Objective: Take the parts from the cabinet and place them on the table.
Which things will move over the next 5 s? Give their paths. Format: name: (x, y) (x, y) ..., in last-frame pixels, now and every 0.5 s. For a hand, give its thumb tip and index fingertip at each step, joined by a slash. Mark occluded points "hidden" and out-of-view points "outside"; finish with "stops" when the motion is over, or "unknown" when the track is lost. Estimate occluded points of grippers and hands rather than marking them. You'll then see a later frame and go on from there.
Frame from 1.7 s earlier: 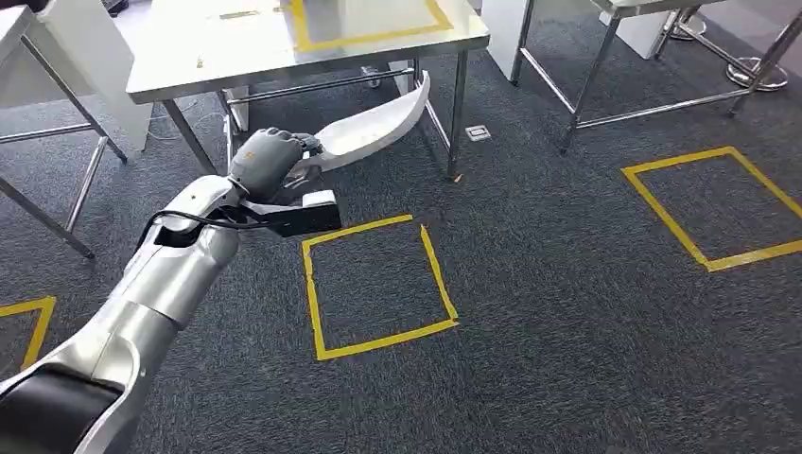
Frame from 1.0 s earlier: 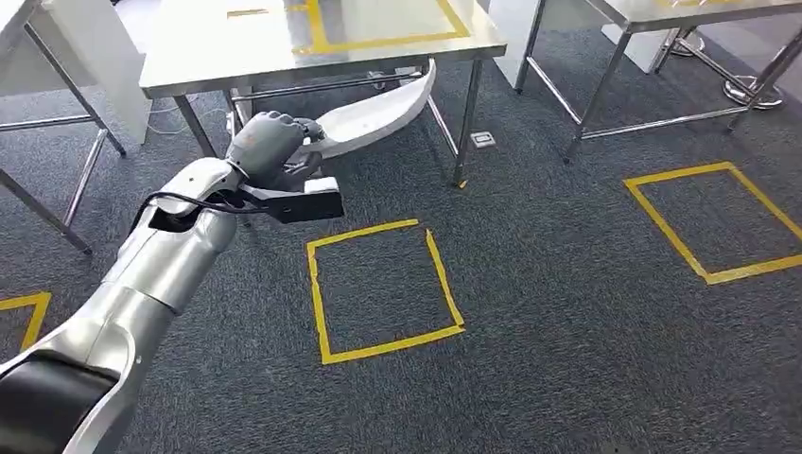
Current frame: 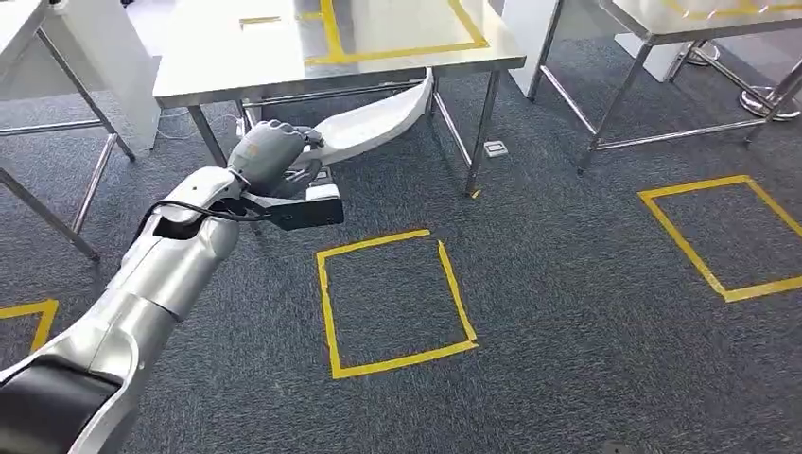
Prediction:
white curved plastic part: (365, 125) (364, 127) (364, 130) (365, 123) (363, 127) (360, 128) (357, 128) (364, 130) (365, 130) (368, 135) (349, 142)
left five-fingered robot hand: (318, 163)/(321, 144) (318, 165)/(321, 146) (318, 166)/(321, 147) (317, 161)/(321, 141) (315, 163)/(320, 144) (314, 163)/(319, 144) (312, 165)/(316, 145) (318, 165)/(323, 146) (319, 165)/(324, 145) (322, 171)/(327, 151) (305, 178)/(309, 158)

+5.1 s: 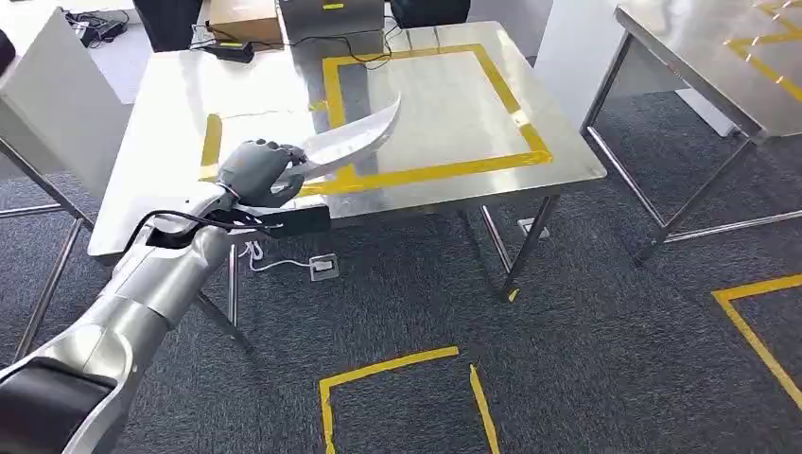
white curved plastic part: (343, 143) (253, 151) (247, 146) (241, 142) (234, 135) (242, 134) (226, 162) (234, 188) (243, 215) (249, 229) (250, 225)
left five-fingered robot hand: (301, 179)/(305, 159) (212, 187)/(215, 168) (206, 183)/(209, 164) (199, 180)/(202, 160) (193, 173)/(197, 154) (198, 171)/(200, 152) (182, 179)/(189, 149) (208, 188)/(208, 145) (234, 196)/(228, 142) (246, 203)/(240, 139) (236, 209)/(242, 138)

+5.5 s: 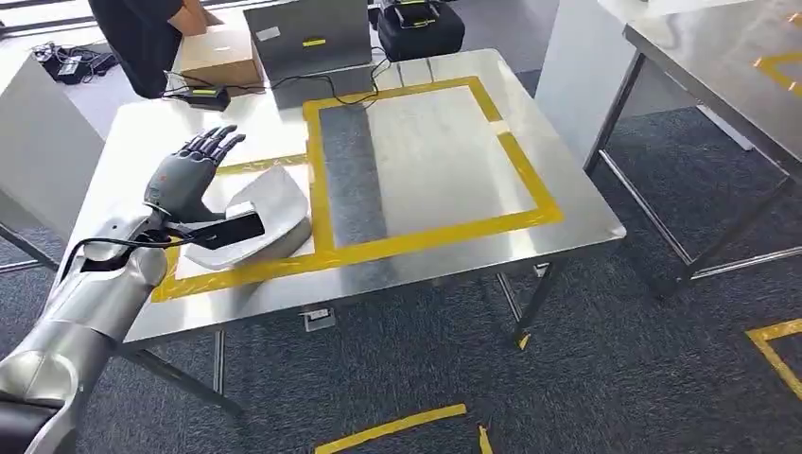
white curved plastic part: (252, 221) (256, 205) (261, 189) (264, 175) (266, 164) (281, 144) (285, 128) (285, 118) (297, 106) (297, 102) (297, 98)
left five-fingered robot hand: (227, 216)/(244, 137) (235, 216)/(253, 137) (242, 216)/(262, 138) (250, 215)/(270, 137) (259, 214)/(278, 134) (261, 207)/(272, 129) (263, 200)/(270, 124) (270, 198)/(279, 123) (276, 203)/(284, 130) (276, 213)/(287, 137) (277, 222)/(289, 144)

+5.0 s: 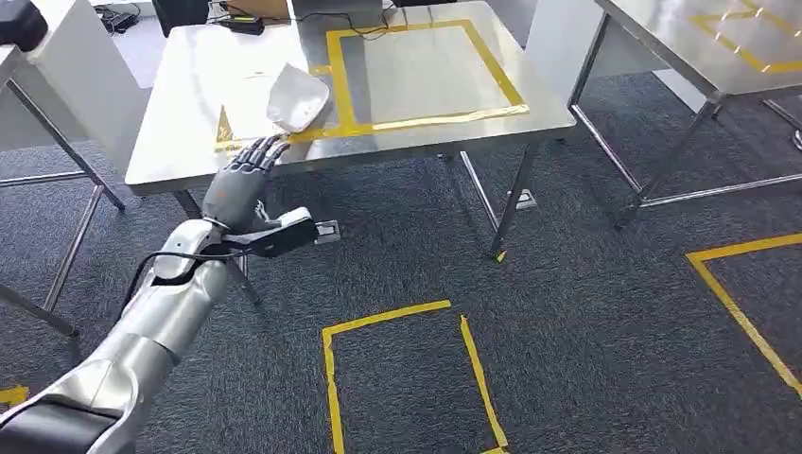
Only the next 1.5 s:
left five-fingered robot hand: (277, 222)/(289, 144) (269, 300)/(278, 238) (262, 379)/(266, 332) (256, 441)/(257, 408)

